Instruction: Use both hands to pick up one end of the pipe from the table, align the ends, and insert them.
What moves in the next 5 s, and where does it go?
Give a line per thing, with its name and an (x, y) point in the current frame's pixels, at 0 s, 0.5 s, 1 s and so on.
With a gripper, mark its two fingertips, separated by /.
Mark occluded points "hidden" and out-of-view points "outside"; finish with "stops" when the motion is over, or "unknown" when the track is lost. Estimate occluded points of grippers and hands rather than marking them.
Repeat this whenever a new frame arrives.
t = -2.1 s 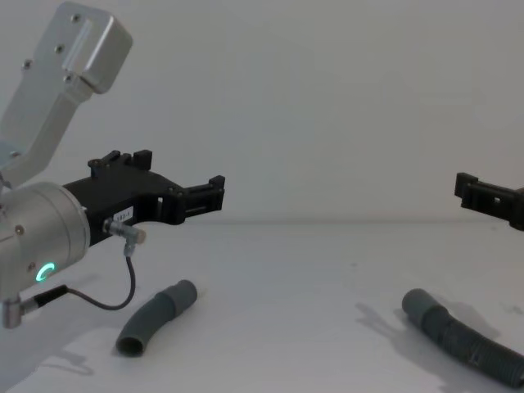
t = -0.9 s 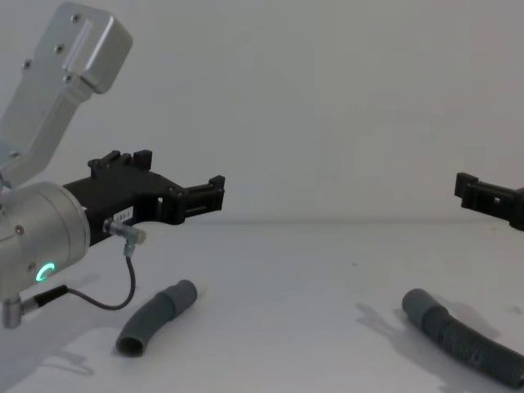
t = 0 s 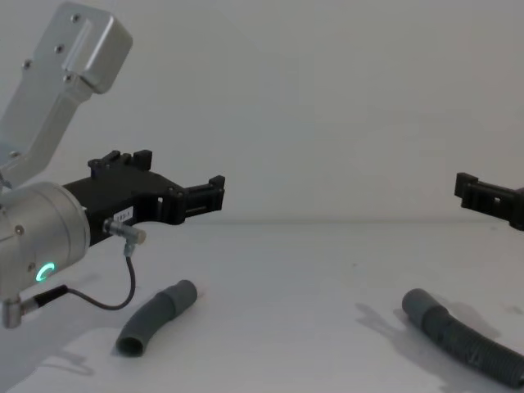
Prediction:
robot's left gripper: (151, 156)/(220, 183) (151, 156)/(220, 183) (152, 158)/(220, 185) (151, 183)/(220, 207) (132, 212)/(203, 233) (117, 234)/(187, 256) (115, 259)/(182, 281) (119, 279)/(183, 302) (138, 290)/(193, 310) (160, 298)/(187, 307) (165, 299)/(186, 306)

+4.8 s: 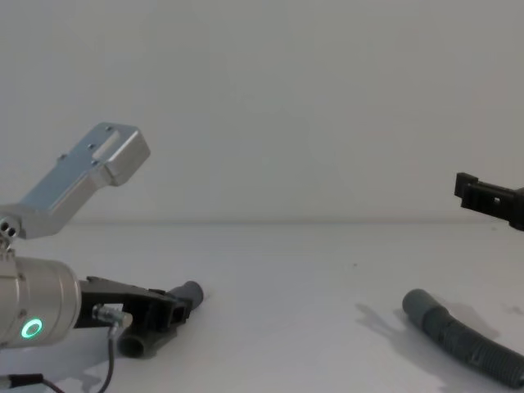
gray hose with white connector: (163, 314) (170, 300) (191, 260) (204, 240) (209, 243) (213, 245) (218, 247) (221, 246) (224, 245) stops
robot's left gripper: (165, 299)/(185, 306) (173, 287)/(193, 295) (195, 247)/(212, 256) (212, 226)/(226, 238) (219, 225)/(227, 238) (224, 232)/(226, 247) (234, 233)/(233, 248) (239, 232)/(237, 247) stops
robot's right gripper: (460, 179)/outside (460, 180)/outside (460, 179)/outside (460, 179)/outside (460, 180)/outside (460, 180)/outside (460, 179)/outside (461, 186)/outside (461, 220)/outside (454, 251)/(522, 227) (440, 287)/(505, 256)

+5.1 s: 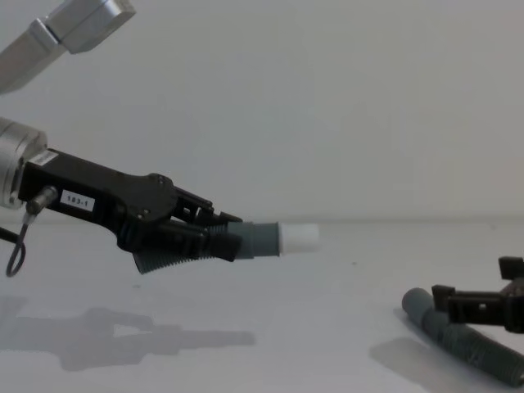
gray hose with open socket: (463, 339) (463, 339) (463, 339) (462, 339) (461, 339) (468, 339) (471, 340) (468, 340) (460, 291) (448, 234) (444, 222)
robot's right gripper: (437, 293)/(501, 262) (428, 311)/(490, 280) (425, 319)/(486, 290) (428, 331)/(488, 303) (431, 338)/(492, 314) (442, 335)/(481, 321) (456, 334)/(471, 328) (457, 329)/(468, 325) (448, 282)/(457, 277) (435, 227)/(443, 220) (425, 186)/(431, 176)

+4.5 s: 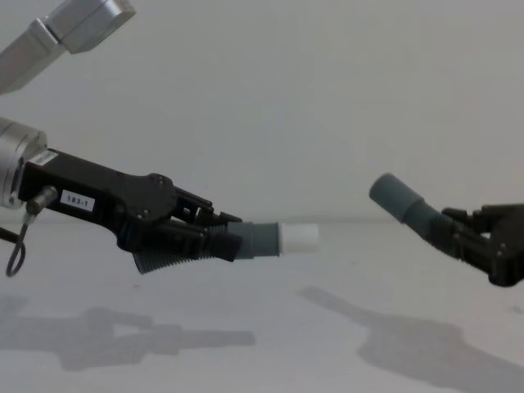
gray hose with open socket: (448, 234) (444, 222) (441, 210) (440, 208) (442, 222) (438, 240) (431, 251) (426, 253) (422, 255) (418, 252) (414, 251)
robot's right gripper: (435, 227)/(443, 220) (425, 186)/(431, 176) (423, 183)/(426, 170) (435, 215)/(436, 199) (436, 227)/(436, 211) (431, 249)/(430, 233) (424, 259)/(424, 244) (418, 262)/(417, 246) (414, 263)/(414, 247) (410, 260)/(410, 245) (405, 258)/(405, 243)

